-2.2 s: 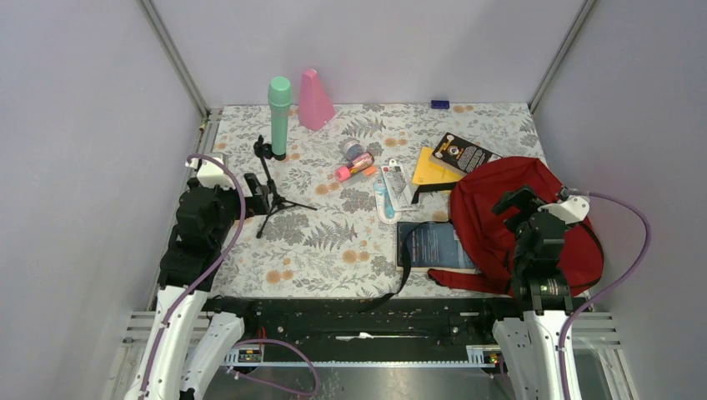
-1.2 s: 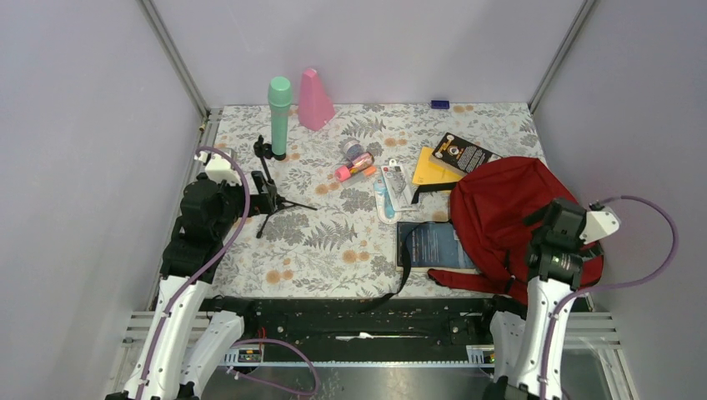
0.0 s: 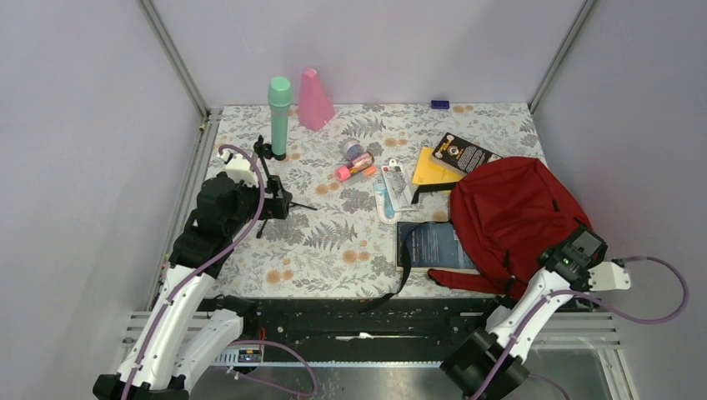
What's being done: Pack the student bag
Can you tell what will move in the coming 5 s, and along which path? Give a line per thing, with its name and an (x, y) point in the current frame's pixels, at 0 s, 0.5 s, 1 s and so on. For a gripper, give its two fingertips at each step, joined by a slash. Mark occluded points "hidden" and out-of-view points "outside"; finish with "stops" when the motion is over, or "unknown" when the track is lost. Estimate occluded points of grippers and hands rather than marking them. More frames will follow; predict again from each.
red backpack: (521, 225) (519, 223) (515, 205) (472, 179) (417, 168) (391, 219) (390, 231) stops
robot's left gripper: (257, 191)/(290, 194) (257, 191)/(290, 194) (255, 190)/(288, 193) (256, 190)/(289, 193) (272, 191)/(301, 202) (315, 211)/(338, 235) (366, 227)/(389, 252) (414, 220)/(434, 244) (409, 244)/(428, 269) (421, 244)/(440, 268) (419, 234)/(441, 257)
robot's right gripper: (556, 266)/(561, 300) (555, 274)/(555, 274) (561, 220)/(561, 220) (531, 118)/(531, 118) (436, 127)/(436, 127) (426, 182)/(426, 182) (434, 192)/(461, 198) (455, 210)/(486, 218) (447, 240)/(474, 250) (449, 252)/(465, 259) (459, 256)/(461, 257)

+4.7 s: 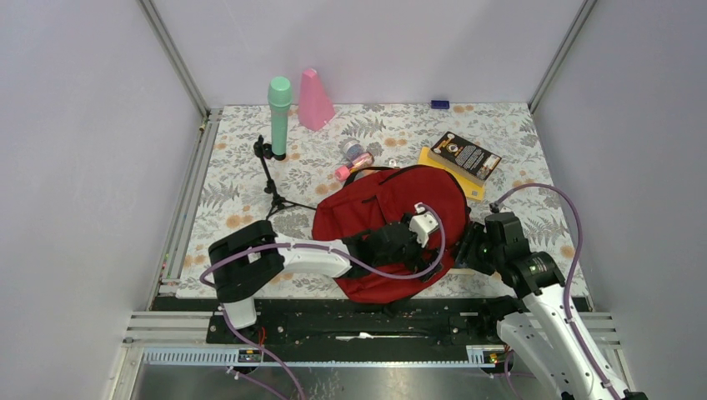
red backpack: (390, 231) (391, 231) (391, 232) (390, 233) (387, 234) (383, 237) (382, 240) (382, 245) stops
robot's left gripper: (422, 241)/(442, 265) (419, 235)/(439, 255) (429, 248)/(429, 248) (429, 248)/(429, 248) (425, 249)/(425, 249) (417, 256)/(417, 256) (414, 264)/(414, 264) (412, 277)/(412, 277) (413, 259)/(432, 283) (426, 224)/(456, 239) (440, 239)/(459, 249)
robot's right gripper: (451, 254)/(466, 260) (460, 255)/(460, 255) (469, 239)/(469, 239) (475, 226)/(475, 226) (474, 216)/(474, 216) (469, 211)/(469, 211) (466, 209)/(466, 209) (464, 210)/(464, 210) (459, 210)/(459, 210) stops

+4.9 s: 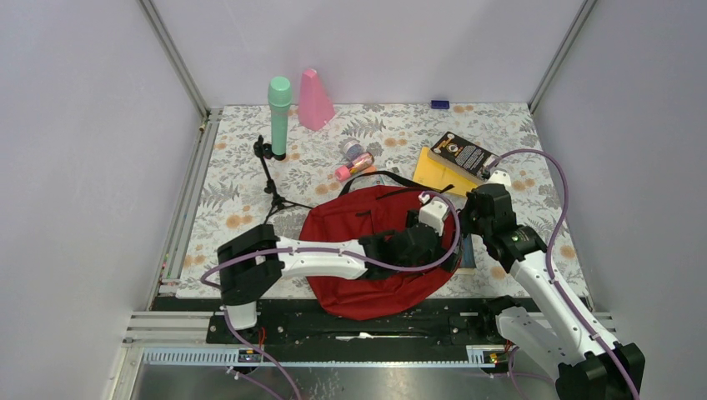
red backpack: (381, 249) (381, 249) (379, 250) (376, 253) (374, 255) (372, 257) (370, 258) stops
robot's left gripper: (432, 236)/(461, 251) (447, 244)/(447, 244) (438, 253)/(438, 254) (434, 268)/(434, 268) (428, 276)/(428, 276) (422, 284)/(422, 284) (418, 289)/(418, 290) (414, 290)/(414, 290) (411, 289)/(411, 289) (407, 284)/(411, 290) (397, 247)/(422, 266)
robot's right gripper: (460, 214)/(460, 214) (460, 214)/(460, 214) (459, 217)/(459, 217) (459, 219)/(459, 219) (457, 221)/(457, 221) (454, 222)/(454, 222) (450, 221)/(450, 221) (442, 219)/(442, 219) (434, 215)/(434, 215) (428, 208)/(428, 208) (427, 195)/(430, 194)

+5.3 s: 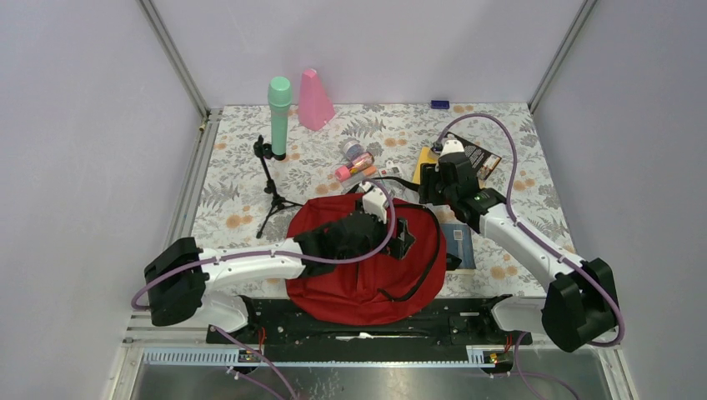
robot's left gripper: (387, 225)/(414, 238) (399, 202)/(426, 211) (406, 192)/(431, 200) (415, 196)/(437, 204) (422, 195)/(436, 202) (429, 198)/(429, 198) (421, 202)/(421, 202) (415, 196)/(415, 196) (407, 194)/(407, 194) (398, 196)/(398, 196) (389, 195)/(389, 195)
robot's right gripper: (420, 190)/(438, 189) (441, 195)/(470, 199) (432, 236)/(453, 240) (427, 245)/(447, 249) (427, 247)/(447, 252) (434, 248)/(439, 249) (437, 250)/(437, 250) stops

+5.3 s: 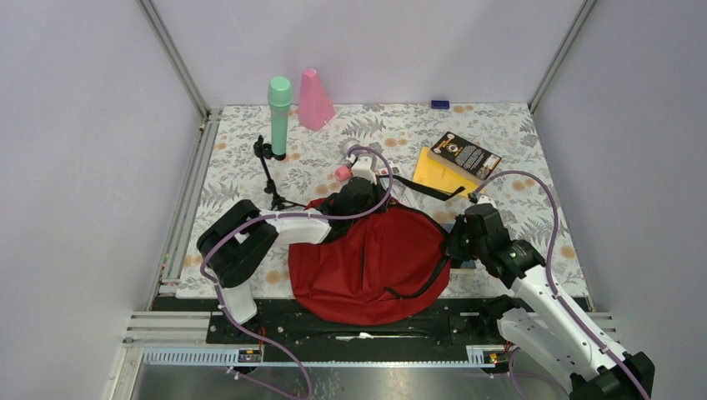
robot's left gripper: (388, 194)/(388, 194) (388, 193)/(388, 193) (390, 193)/(390, 193) (391, 192)/(391, 192) (392, 193)/(392, 193) (390, 193)/(390, 193) (386, 194)/(386, 194) (381, 196)/(381, 196) (374, 194)/(375, 194) (367, 176)/(393, 181) (367, 204)/(389, 214)
robot's right gripper: (442, 245)/(442, 245) (435, 230)/(456, 232) (425, 207)/(440, 206) (423, 212)/(435, 210) (422, 218)/(428, 217) (435, 213)/(435, 213) (437, 212)/(437, 212) (438, 213)/(438, 213) (437, 208)/(437, 208) (433, 197)/(433, 197) (413, 197)/(413, 197)

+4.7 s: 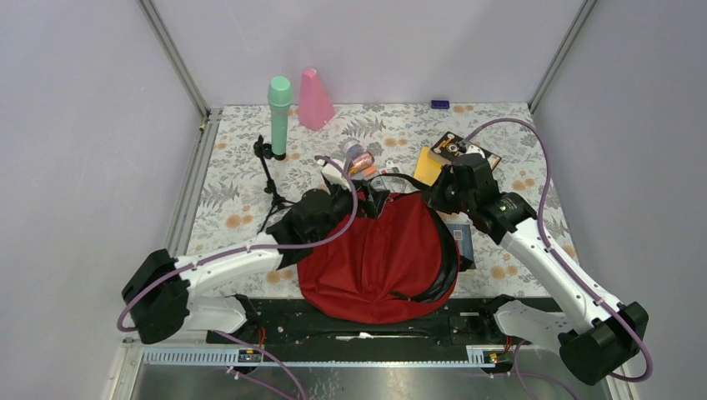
robot's left gripper: (364, 182)/(388, 190) (371, 209)/(392, 218) (350, 220)/(371, 225) (330, 225)/(354, 227) (328, 227)/(354, 229) (342, 223)/(370, 228) (402, 213)/(431, 226) (415, 228)/(418, 230) (393, 215)/(393, 215) (389, 217)/(389, 217) (387, 215)/(387, 215)
robot's right gripper: (423, 196)/(423, 196) (398, 198)/(398, 198) (358, 201)/(358, 201) (335, 200)/(356, 202) (357, 183)/(385, 180) (428, 198)/(459, 200) (462, 216)/(492, 227) (456, 218)/(484, 227) (425, 225)/(446, 225) (406, 235)/(424, 236) (405, 251)/(415, 252)

